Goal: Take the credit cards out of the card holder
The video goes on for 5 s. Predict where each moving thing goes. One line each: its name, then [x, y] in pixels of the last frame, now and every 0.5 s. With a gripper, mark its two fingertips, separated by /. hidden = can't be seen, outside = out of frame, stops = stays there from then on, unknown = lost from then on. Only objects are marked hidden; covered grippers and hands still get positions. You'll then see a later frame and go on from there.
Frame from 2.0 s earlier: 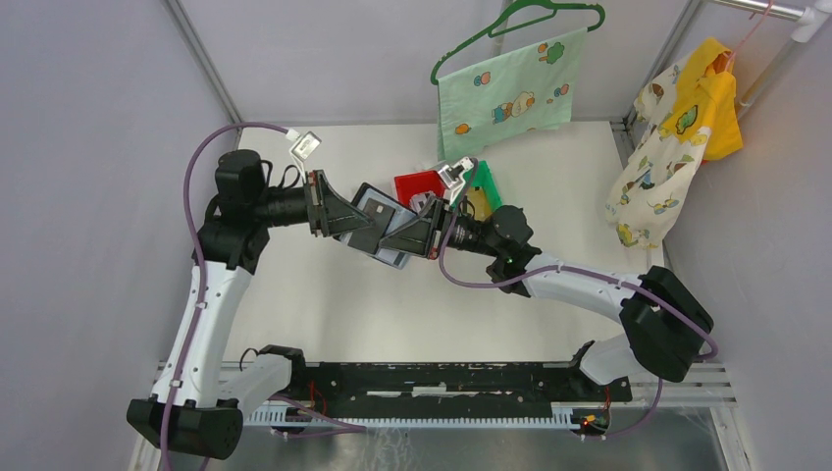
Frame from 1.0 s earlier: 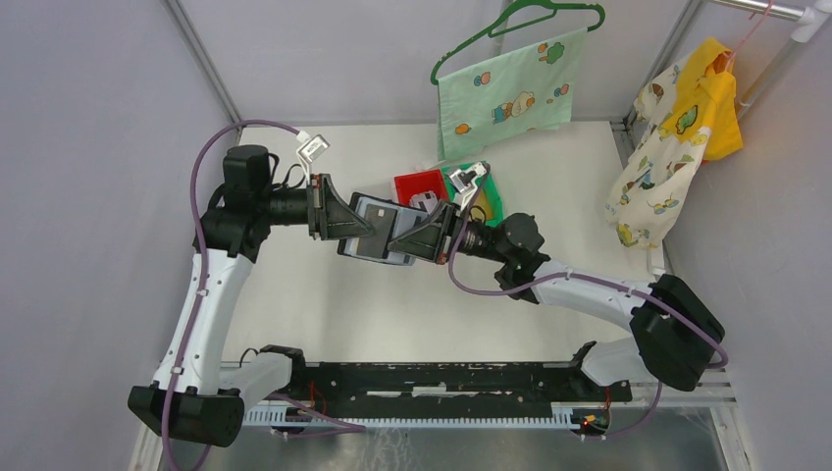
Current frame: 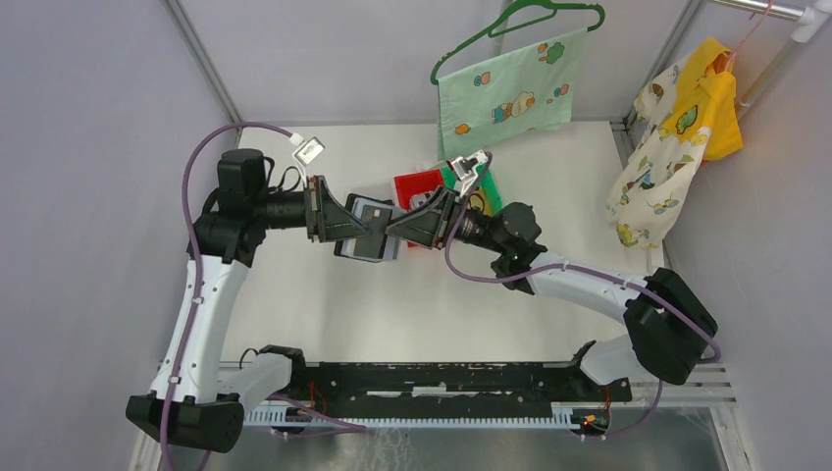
black credit card: [372, 232] [367, 225] [375, 227] [379, 229] [382, 230] [383, 231] [383, 231] [383, 233] [382, 238] [398, 239] [417, 240]
robot's right gripper: [385, 229]/[385, 226] [377, 221]/[377, 221] [388, 224]/[388, 224] [393, 228]/[393, 228] [397, 230]/[397, 230] [400, 234]/[400, 234] [394, 241]/[391, 239] [392, 241]/[388, 239] [386, 245]/[385, 242] [389, 247]/[389, 247] [407, 253]/[407, 253]

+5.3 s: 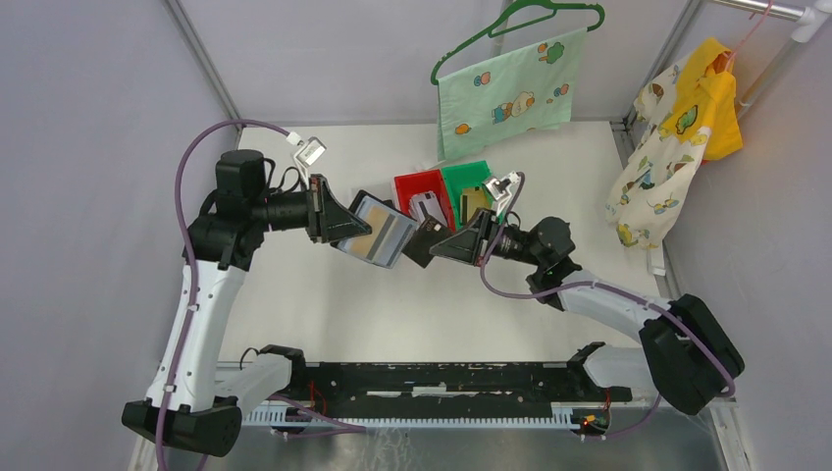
card holder: [376, 229] [373, 225] [373, 231] [373, 234] [373, 235] [374, 231] [376, 224] [379, 215] [381, 207] [383, 208] [380, 223]
black credit card: [426, 241] [428, 214] [387, 210] [376, 213] [376, 215] [376, 217] [376, 217] hidden [376, 217] hidden hidden
robot's left gripper: [369, 226]/[371, 228] [365, 221]/[366, 223] [362, 229]/[363, 232] [361, 232]/[362, 235] [361, 233]/[362, 236] [360, 230]/[362, 233] [362, 222]/[364, 225] [363, 214]/[365, 216] [365, 201]/[366, 203] [365, 203]/[366, 206] [352, 200]/[367, 216]
robot's right gripper: [430, 249]/[430, 249] [436, 223]/[436, 223] [378, 208]/[378, 208] [380, 219]/[380, 219] [371, 216]/[389, 208] [417, 204]/[439, 191] [446, 242]/[450, 228] [431, 261]/[425, 242] [407, 249]/[399, 234] [403, 222]/[394, 214] [403, 225]/[402, 224]

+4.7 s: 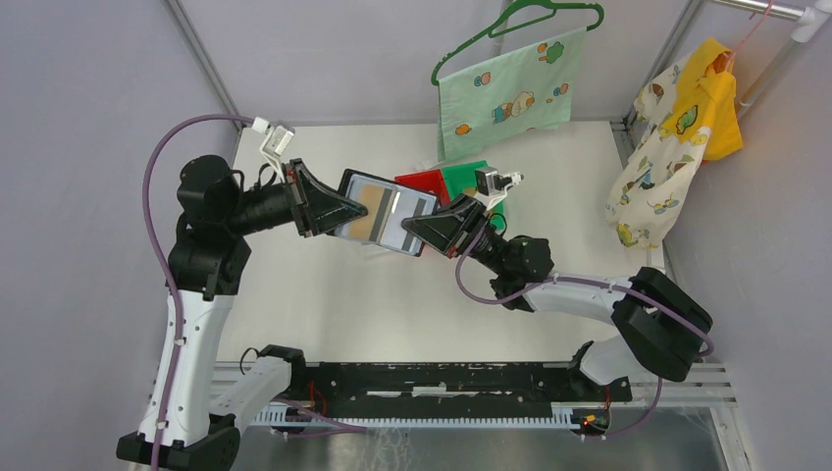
card holder: [385, 212] [376, 233] [370, 253] [362, 264] [365, 246] [367, 232] [363, 233] [363, 249] [369, 260] [373, 264] [377, 256]
white credit card with stripe: [407, 221] [395, 229] [385, 245] [382, 250] [383, 234] [381, 220] [374, 219] [366, 233] [369, 246] [372, 251] [374, 243]
robot's left gripper: [365, 205]/[366, 207] [350, 199]/[365, 220] [370, 236]/[376, 249] [375, 253]/[375, 253] [377, 230]/[377, 230] [377, 216]/[377, 216] [376, 217]/[377, 219] [376, 248]/[377, 253] [374, 259]/[374, 261] [374, 250]/[375, 254] [378, 238]/[378, 238]
robot's right gripper: [403, 220]/[401, 219] [388, 229]/[389, 228] [380, 257]/[381, 255] [374, 261]/[374, 256] [399, 274]/[396, 251] [402, 245]/[396, 230] [390, 231]/[390, 231] [376, 241]/[376, 241] [381, 249]/[381, 249] [385, 251]/[385, 251] [390, 242]/[396, 221]

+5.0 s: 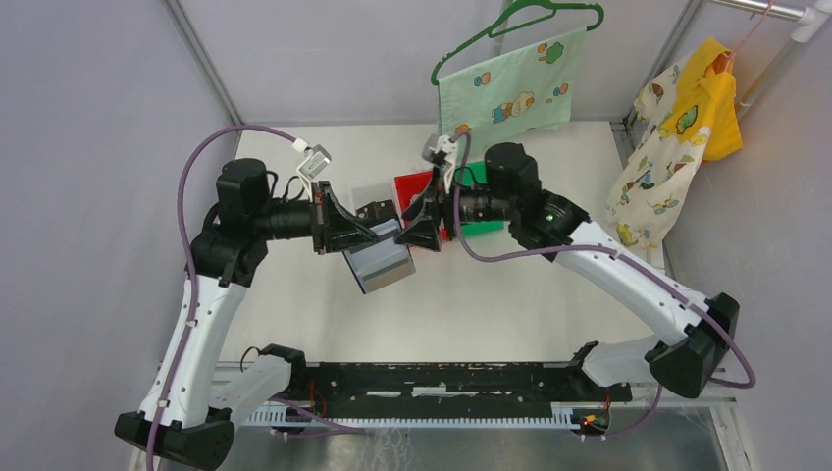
card holder: [377, 255] [382, 232] [382, 220] [384, 216] [384, 219] [383, 221] [382, 224] [381, 223] [379, 219] stops
white credit card with stripe: [374, 242] [379, 222] [381, 213] [384, 211] [385, 213] [384, 216] stops
robot's left gripper: [378, 236]/[378, 236] [379, 210]/[379, 210] [381, 201]/[381, 201] [382, 197]/[383, 197] [382, 199]/[382, 199] [377, 201]/[377, 201] [376, 205]/[377, 205] [376, 208]/[376, 208] [374, 203]/[374, 203] [372, 202]/[373, 202] [369, 197]/[369, 197]
robot's right gripper: [396, 236]/[403, 216] [429, 240]/[433, 226] [407, 243]/[403, 235] [400, 232]/[395, 227] [394, 226]/[388, 222] [393, 222]/[389, 220] [390, 221]/[390, 221] [396, 229]/[396, 229] [398, 227]/[395, 227] [391, 222]/[387, 222] [384, 224]/[384, 224]

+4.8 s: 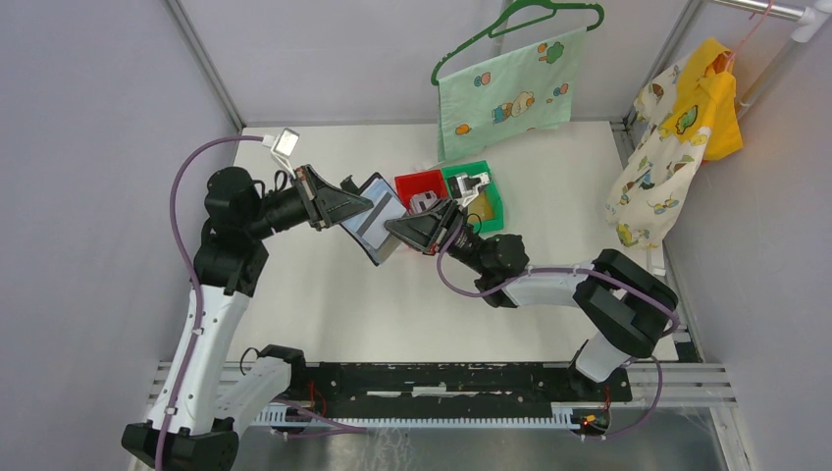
card holder: [376, 219] [371, 212] [364, 209] [359, 214] [359, 222] [361, 227] stops
white credit card with stripe: [383, 221] [392, 222] [416, 219] [430, 208] [432, 206] [431, 207] [429, 210] stops
robot's left gripper: [371, 201]/[371, 201] [365, 193]/[366, 192] [360, 191]/[361, 191] [356, 199]/[356, 199] [357, 211]/[357, 212] stops
robot's right gripper: [385, 224]/[383, 224] [394, 228]/[394, 228] [417, 227]/[417, 227] [434, 202]/[434, 202] [434, 199]/[434, 199] [433, 203]/[433, 203] [438, 198]/[438, 198] [432, 192]/[432, 192] [437, 204]/[437, 204] [420, 212]/[437, 204] [402, 196]/[431, 186]

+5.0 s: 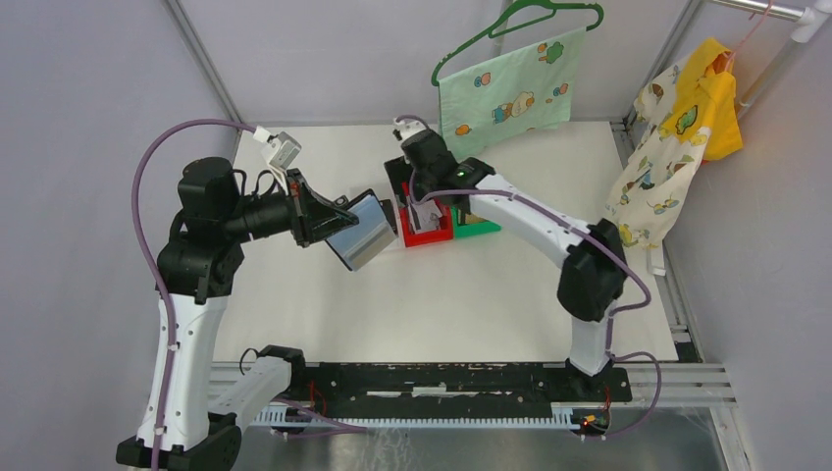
card holder: [360, 229] [363, 263] [363, 271] [363, 262] [364, 254] [370, 241] [375, 239] [376, 240] [378, 241] [378, 245] [381, 247]
robot's left gripper: [357, 216]/[357, 216] [363, 249]/[364, 250] [364, 257]/[364, 258] [364, 256]/[364, 257] [355, 227]/[367, 252] [357, 248]/[363, 281] [360, 262]/[362, 287] [362, 278]/[361, 288] [362, 281]/[362, 286] [362, 275]/[362, 288] [364, 275]/[364, 276]
robot's right gripper: [401, 194]/[430, 183] [409, 223]/[419, 192] [388, 287]/[381, 248] [367, 278]/[365, 270] [362, 256]/[362, 256] [373, 236]/[373, 236] [376, 234]/[376, 234] [379, 233]/[379, 233] [383, 235]/[383, 235] [381, 238]/[381, 238] [383, 251]/[379, 238]

